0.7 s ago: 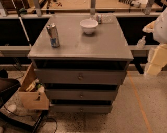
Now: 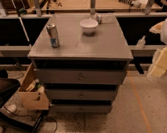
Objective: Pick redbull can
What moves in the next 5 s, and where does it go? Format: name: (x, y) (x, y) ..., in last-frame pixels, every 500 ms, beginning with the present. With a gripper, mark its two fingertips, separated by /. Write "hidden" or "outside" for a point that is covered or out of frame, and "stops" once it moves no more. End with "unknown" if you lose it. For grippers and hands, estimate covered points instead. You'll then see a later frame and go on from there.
robot gripper: (150, 78)/(150, 30) (146, 74)/(159, 34) (136, 54)/(159, 19) (124, 30)/(154, 2) (121, 24)/(152, 0) (106, 23)/(135, 0) (84, 24)/(110, 0) (65, 28)/(88, 3) (57, 32)/(76, 10) (50, 37)/(66, 17) (44, 39)/(58, 18)

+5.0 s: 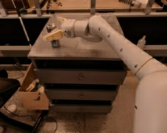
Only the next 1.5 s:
robot gripper: (44, 39)/(58, 18) (40, 34)/(48, 22) (39, 31)/(44, 23) (39, 30)/(43, 24)

